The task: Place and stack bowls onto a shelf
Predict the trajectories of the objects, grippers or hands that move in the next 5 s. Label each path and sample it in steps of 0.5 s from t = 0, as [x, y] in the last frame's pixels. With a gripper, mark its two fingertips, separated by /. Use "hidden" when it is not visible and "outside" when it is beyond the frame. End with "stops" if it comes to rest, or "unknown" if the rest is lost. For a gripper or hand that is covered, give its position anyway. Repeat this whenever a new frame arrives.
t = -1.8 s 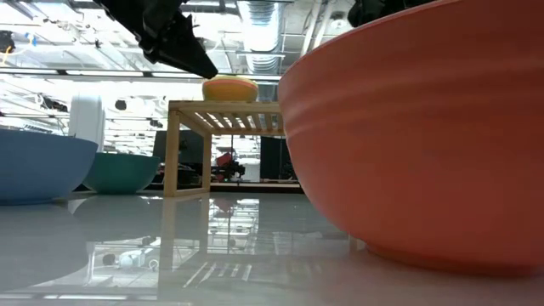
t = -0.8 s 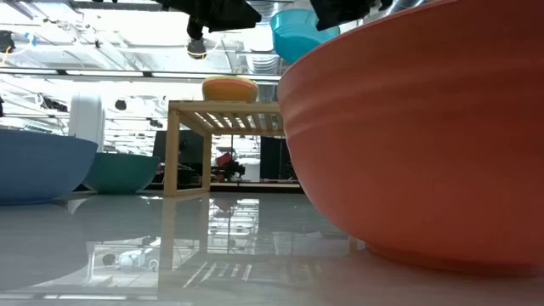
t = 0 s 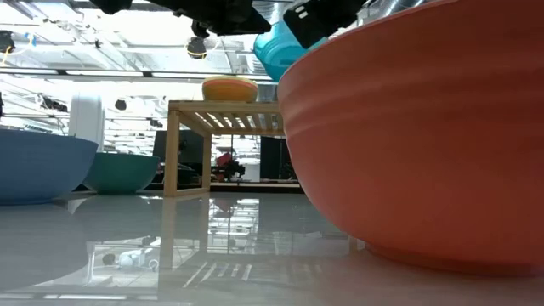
small turquoise bowl: [287, 51] [292, 48] [296, 46] [297, 44] [286, 46] [276, 48] [262, 51] [237, 62] [230, 82] stops
robot's left gripper: [264, 32]/[269, 31] [261, 25]/[267, 25] [268, 18]/[276, 18] [270, 10]/[276, 8] [269, 22]/[275, 21] [267, 33]/[267, 33] [246, 34]/[246, 34] [224, 63]/[224, 63] [218, 87]/[218, 87] [209, 74]/[216, 70] [160, 99]/[167, 99]
robot's right gripper: [308, 41]/[308, 41] [310, 37]/[311, 36] [313, 36]/[314, 35] [311, 37]/[312, 37] [311, 28]/[311, 28] [303, 29]/[307, 26] [314, 19]/[331, 15] [337, 55]/[349, 61] [348, 71]/[359, 79] [350, 77]/[361, 84] [362, 76]/[373, 83]

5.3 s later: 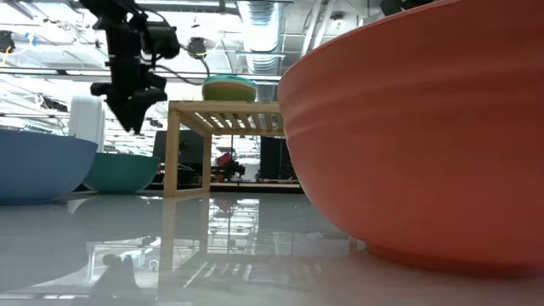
green bowl: [120, 173] [120, 173] [125, 169] [137, 143] [140, 94] [167, 45] [225, 20] [269, 19] [300, 21] [316, 25] hidden
robot's left gripper: [129, 131]/[136, 133] [119, 158]/[125, 162] [117, 168]/[119, 169] [124, 129]/[124, 129] [113, 83]/[113, 83] [159, 49]/[159, 49] [207, 3]/[207, 3] [249, 5]/[249, 5] [271, 13]/[271, 13] [283, 9]/[285, 10] [259, 1]/[274, 11]
robot's right gripper: [361, 69]/[371, 77] [361, 71]/[371, 78] [362, 72]/[372, 79] [362, 73]/[372, 80] [353, 59]/[362, 69] [321, 52]/[331, 63] [311, 12]/[317, 24] outside [322, 2]/outside [336, 23]/[339, 22] [337, 50]/[337, 50]

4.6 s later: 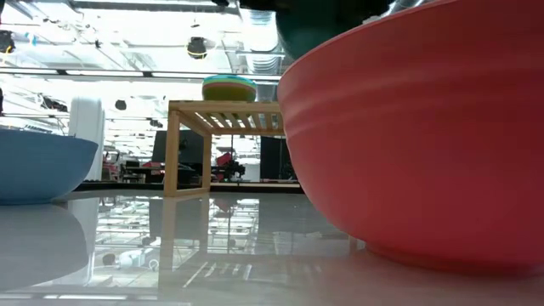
blue bowl: [22, 166] [22, 166] [22, 166] [22, 166] [22, 166] [22, 166] [25, 166] [49, 156] [112, 113] [204, 84] [279, 58]
robot's left gripper: [284, 8]/[289, 9] outside/[272, 11] [254, 44]/[260, 44] [218, 43]/[221, 43] [164, 58]/[165, 58] [83, 120]/[78, 123] [63, 151]/[57, 153] [69, 150]/[68, 150] [130, 77]/[130, 77] [224, 56]/[224, 56] [249, 40]/[249, 40]
robot's right gripper: [338, 26]/[338, 26] [336, 64]/[336, 64] [336, 118]/[337, 118] [334, 106]/[338, 110] [351, 62]/[359, 72] [380, 62]/[385, 75] [377, 63]/[381, 76] [375, 64]/[379, 77] [352, 63]/[354, 80] [329, 35]/[331, 51] outside/[319, 9]

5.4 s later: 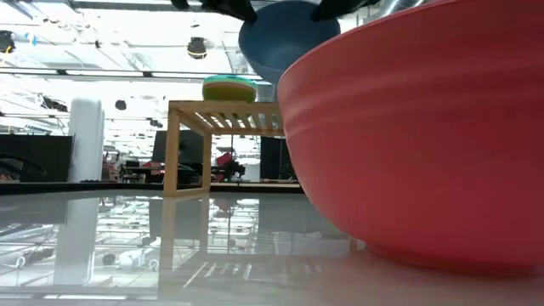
blue bowl: [289, 44] [306, 29] [308, 27] [332, 51] hidden hidden hidden hidden hidden hidden hidden
coral red bowl: [450, 133] [450, 133] [450, 133] [450, 133] [450, 133] [450, 133] [450, 133] [450, 133] [442, 124] [359, 105] [318, 130]
robot's left gripper: [256, 15]/[256, 15] outside outside outside [274, 20]/[280, 17] [271, 26]/[277, 23] [299, 80]/[303, 78] [330, 88]/[334, 71] [347, 139]/[351, 123] [323, 161]/[324, 159] [310, 135]/[310, 135]
robot's right gripper: [312, 29]/[323, 25] [319, 33]/[322, 31] [313, 22]/[313, 22] [335, 76]/[335, 76] [324, 91]/[328, 95] [323, 84]/[330, 90] [325, 64]/[330, 70] [355, 36]/[359, 42] [360, 28]/[364, 35] stops

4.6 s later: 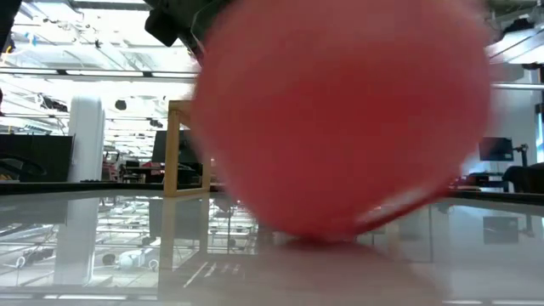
coral red bowl: [338, 100] [313, 137] [313, 150] [318, 145] [318, 140] [317, 134] [326, 126] [335, 117] [330, 100] [322, 80] [314, 59]
robot's left gripper: [324, 160]/[324, 160] [305, 129]/[305, 129] [302, 129]/[304, 126] [288, 165]/[289, 161] [293, 160]/[293, 160] [299, 107]/[299, 107] [304, 91]/[304, 91] [314, 82]/[314, 82] [292, 40]/[301, 41] [230, 54]/[239, 54] [218, 68]/[226, 69]
robot's right gripper: [360, 29]/[364, 35] [362, 31]/[367, 37] [362, 31]/[367, 37] [364, 32]/[368, 38] [371, 63]/[375, 68] [365, 80]/[368, 85] [335, 87]/[338, 89] [340, 117]/[341, 116] [338, 84]/[338, 84] [326, 21]/[326, 21] [321, 70]/[323, 71]

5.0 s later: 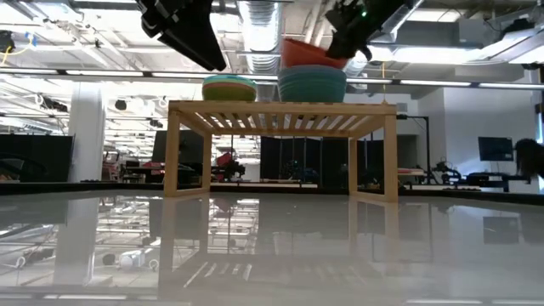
white bowl: hidden hidden hidden hidden hidden hidden hidden [55, 163] [119, 145] [198, 123] [278, 101]
robot's left gripper: [218, 68]/[226, 69] [211, 77]/[218, 78] [58, 85]/[30, 72] outside outside outside outside [49, 152]/[49, 152] [217, 104]/[217, 104] [244, 102]/[244, 102] [249, 97]/[249, 97]
robot's right gripper: [321, 70]/[323, 71] [320, 71]/[327, 77] [339, 49]/[344, 58] [356, 67]/[360, 78] [355, 69]/[359, 80] [356, 72]/[361, 82] [356, 71]/[361, 82] [344, 85]/[349, 95] [313, 68]/[317, 78] [304, 63]/[310, 66] [303, 61]/[308, 63]

